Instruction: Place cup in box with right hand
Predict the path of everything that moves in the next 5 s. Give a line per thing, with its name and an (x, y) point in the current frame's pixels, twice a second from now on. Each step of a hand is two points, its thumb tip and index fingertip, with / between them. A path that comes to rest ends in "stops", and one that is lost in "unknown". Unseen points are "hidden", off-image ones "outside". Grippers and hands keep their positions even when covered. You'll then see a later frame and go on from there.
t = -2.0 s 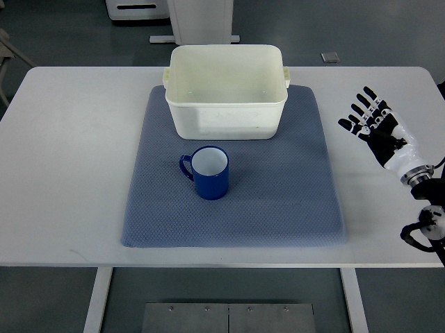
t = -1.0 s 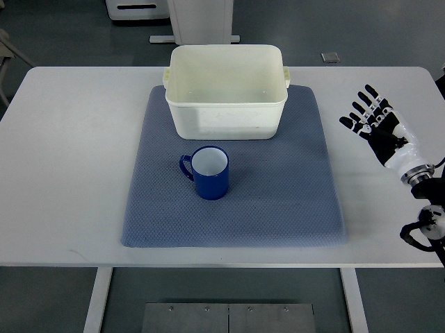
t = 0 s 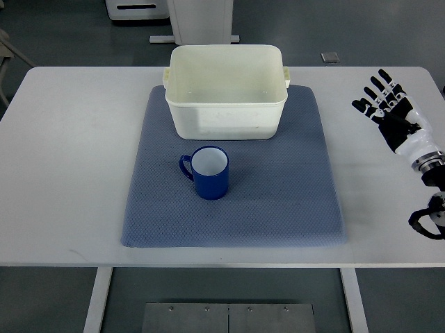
right black-and-white robot hand: (353, 103)/(380, 70) (358, 100)/(385, 67) (348, 93)/(370, 45) (310, 121)/(325, 66) (273, 149)/(280, 88) (243, 169)/(246, 105) (227, 176)/(230, 113) (211, 183)/(214, 122) (202, 187)/(207, 127) (197, 189)/(203, 130) (197, 189)/(208, 138)

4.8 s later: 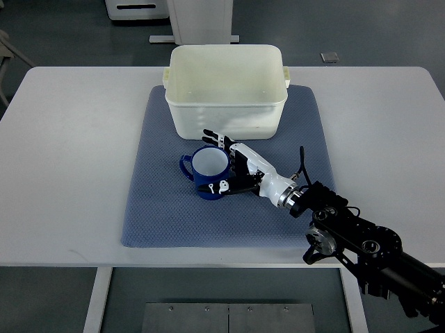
blue cup with white interior: (210, 173) (207, 177) (212, 143) (218, 109) (218, 76) (217, 55) (229, 61) (235, 73) (236, 85) (231, 107) (229, 110)
right black-and-white robot hand: (198, 188)/(204, 130) (195, 189)/(213, 150) (201, 157)/(219, 113) (207, 125)/(225, 77) (205, 91)/(225, 42) (202, 66)/(225, 23) (213, 71)/(236, 31) (218, 83)/(241, 45) (220, 85)/(241, 41) (220, 89)/(238, 32) (218, 82)/(234, 22)

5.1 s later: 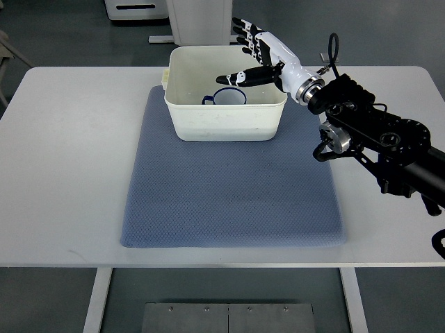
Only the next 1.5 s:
right black-and-white robot hand: (217, 80)/(233, 19) (268, 75)/(294, 26) (300, 80)/(330, 43) (308, 87)/(339, 56)

